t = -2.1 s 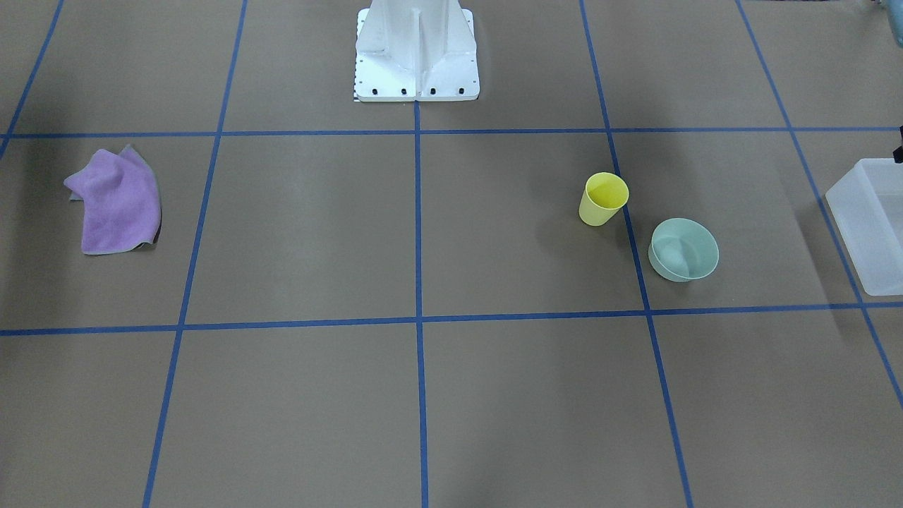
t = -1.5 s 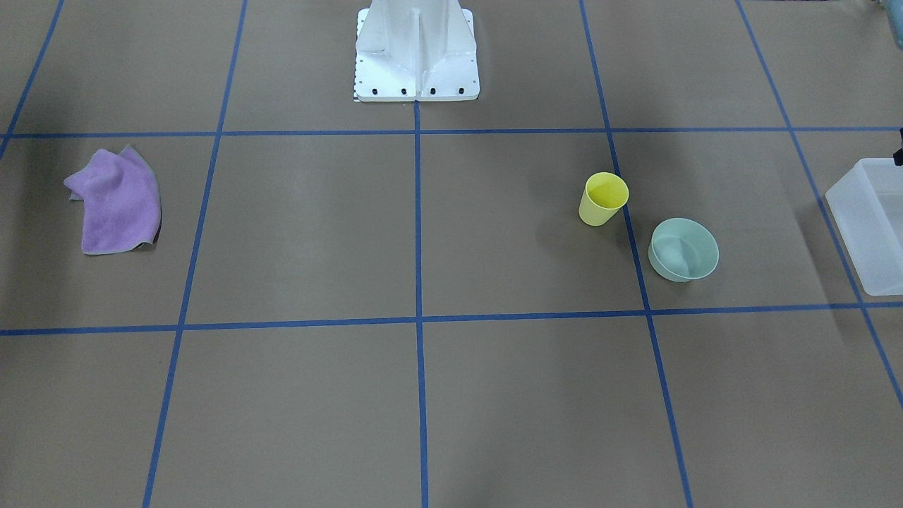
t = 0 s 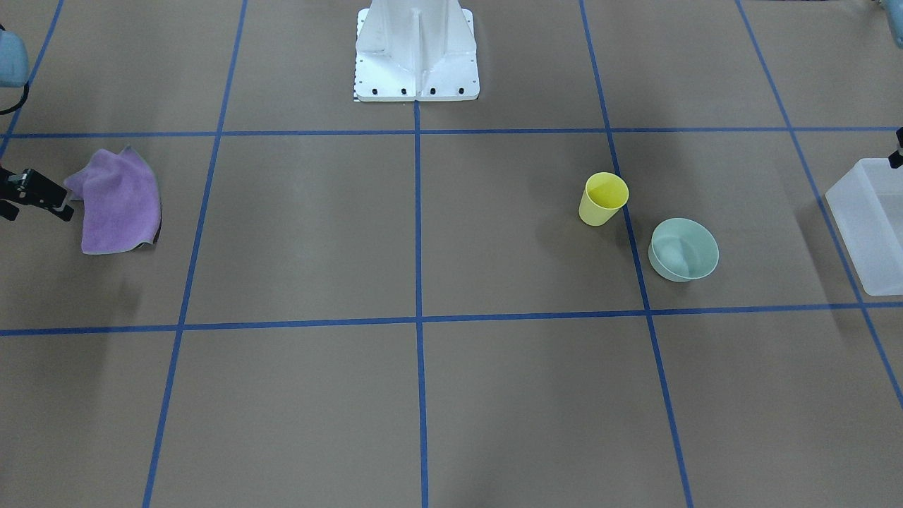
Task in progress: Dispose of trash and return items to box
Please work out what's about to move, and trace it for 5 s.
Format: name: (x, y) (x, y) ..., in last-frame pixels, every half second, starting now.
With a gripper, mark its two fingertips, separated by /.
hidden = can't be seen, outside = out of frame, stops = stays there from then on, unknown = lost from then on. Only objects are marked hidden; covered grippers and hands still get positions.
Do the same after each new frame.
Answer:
purple cloth: (117, 200) (117, 200) (114, 201) (78, 206) (47, 210) hidden hidden hidden hidden hidden hidden
robot's left gripper: outside/(893, 166) outside/(893, 171) outside/(889, 175) (890, 191)/(837, 192) (825, 192)/(777, 196) (771, 195)/(724, 200) (703, 193)/(657, 199) (664, 189)/(618, 194) (646, 191)/(604, 195) (632, 195)/(612, 197) (621, 185)/(620, 185)
robot's right gripper: (64, 210)/(11, 208) (112, 200)/(61, 198) (111, 190)/(73, 190) (91, 188)/(89, 188) (6, 187)/(4, 187) outside outside outside outside outside outside

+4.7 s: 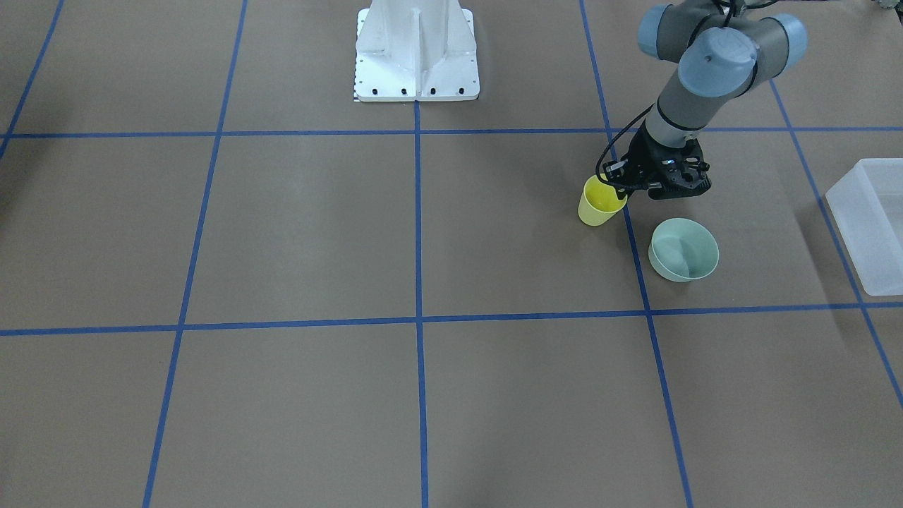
yellow cup: (602, 199) (621, 185) (754, 196) (878, 213) hidden hidden hidden hidden (900, 234) stops
robot's left gripper: (622, 195)/(618, 195) (636, 183)/(635, 183) (771, 192)/(769, 192) outside outside outside outside outside outside/(890, 226) (774, 240)/(730, 237) (716, 239)/(677, 238)
robot's right gripper: outside outside outside outside (0, 189)/outside (9, 188)/outside (14, 188)/outside (15, 188)/outside (16, 188)/outside (20, 188)/outside (24, 188)/outside

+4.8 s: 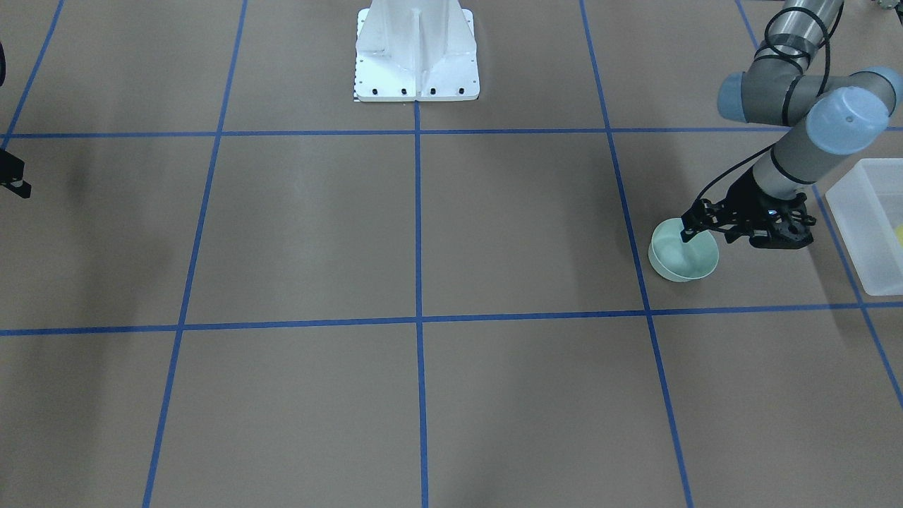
mint green bowl: (684, 250) (693, 242) (702, 234) (776, 229) hidden hidden hidden hidden hidden hidden hidden
robot's left gripper: (726, 239)/(683, 237) (703, 240)/(684, 239) (710, 237)/(709, 237) (837, 232)/(836, 232) outside outside outside outside outside outside outside

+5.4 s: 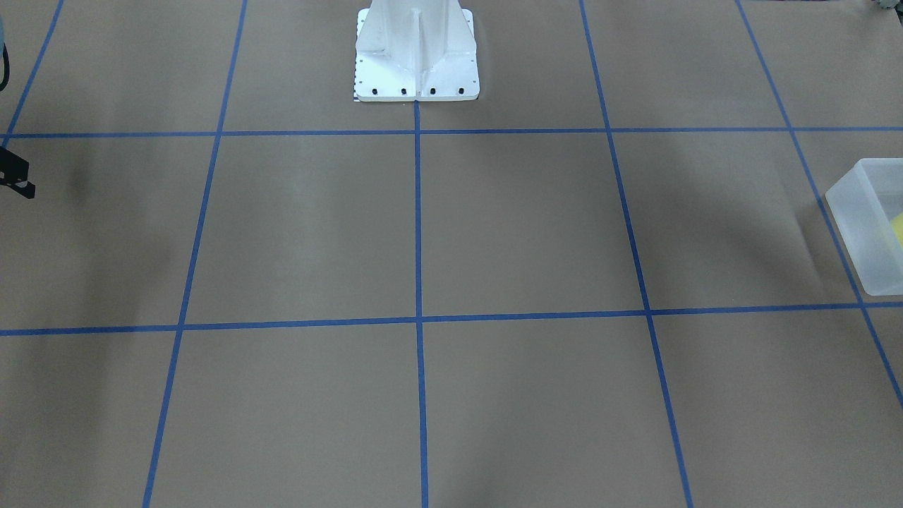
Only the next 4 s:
robot's left gripper: outside outside outside (880, 173)/(827, 169) (890, 171)/(834, 165) (897, 159)/(842, 154) stops
robot's right gripper: (27, 188)/outside (10, 187)/outside outside outside stops

